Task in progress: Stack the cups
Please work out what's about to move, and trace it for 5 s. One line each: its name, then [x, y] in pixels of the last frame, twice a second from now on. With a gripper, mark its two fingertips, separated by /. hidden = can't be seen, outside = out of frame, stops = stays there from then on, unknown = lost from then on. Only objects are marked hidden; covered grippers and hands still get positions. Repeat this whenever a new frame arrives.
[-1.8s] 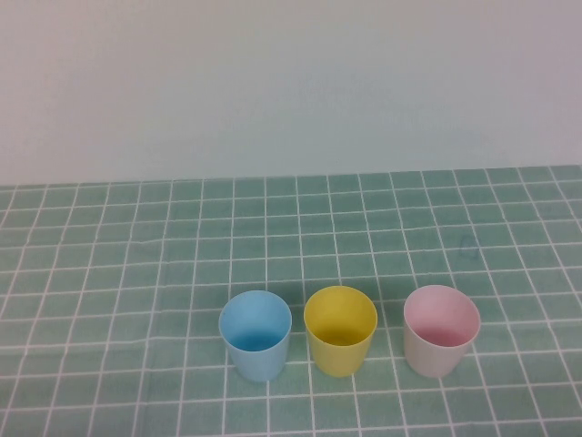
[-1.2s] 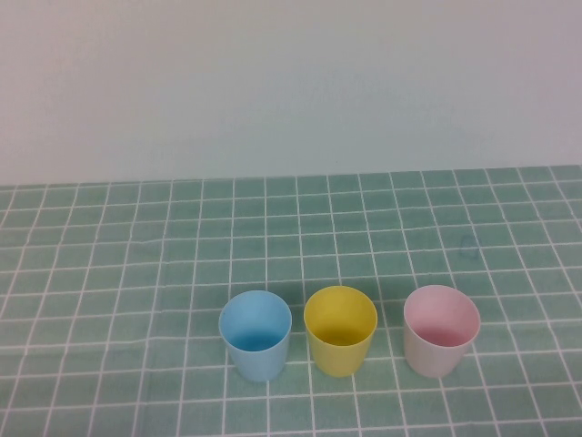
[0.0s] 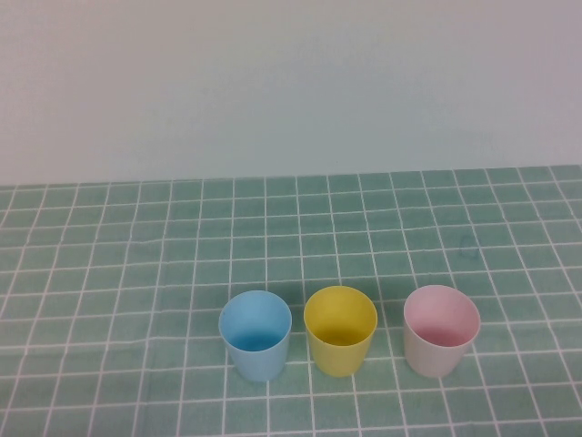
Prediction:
blue cup: [256, 335] [256, 335] [256, 335] [256, 335] [256, 335] [256, 335] [256, 335] [256, 335] [256, 335] [253, 334] [232, 322]
robot's left gripper: outside outside outside outside outside outside outside [203, 274]/[203, 274] [219, 274]/[249, 284] [220, 309]/[249, 318] [206, 295]/[206, 295]

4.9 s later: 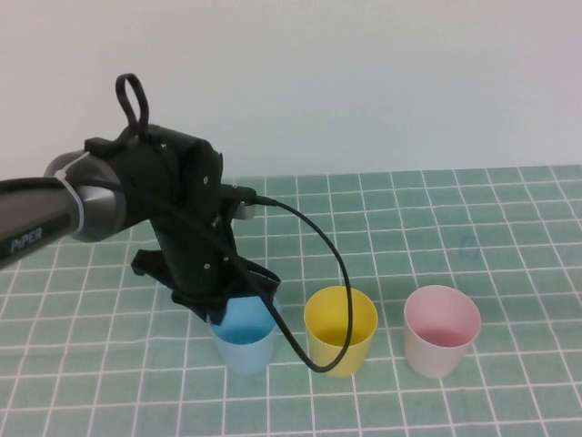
blue cup: [244, 329] [281, 308] [343, 290] [345, 305] [340, 318] stops
pink cup: [441, 330] [441, 330] [441, 330] [441, 330] [441, 330] [441, 330] [441, 330] [441, 332] [435, 305] [418, 230] [388, 229]
robot's left gripper: [220, 309]/[220, 309] [299, 221]/[299, 221] [318, 267]/[318, 267] [320, 283]/[323, 285] [297, 234]/[306, 239] [213, 135]/[213, 135] [109, 237]/[110, 237] [110, 256]/[110, 256] [110, 258]/[110, 258] [63, 256]/[63, 256] [52, 256]/[52, 256]
robot's right gripper: outside outside outside outside outside [570, 367]/[573, 366] [492, 305]/[508, 290] [451, 313]/[471, 298] [456, 330]/[470, 319] [482, 230]/[484, 228] [358, 230]/[360, 228]

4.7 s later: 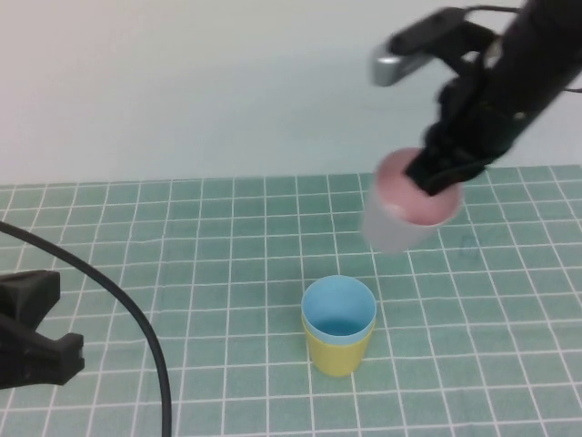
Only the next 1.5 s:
pink cup: [411, 200] [372, 249] [341, 291] [339, 306]
robot's left gripper: [62, 263]/[62, 263] [52, 257]/[52, 257] [54, 261]/[54, 261] [64, 267]/[64, 267]
robot's right gripper: [422, 187]/[424, 186] [356, 250]/[358, 249] [356, 271]/[358, 269] [372, 244]/[385, 236]

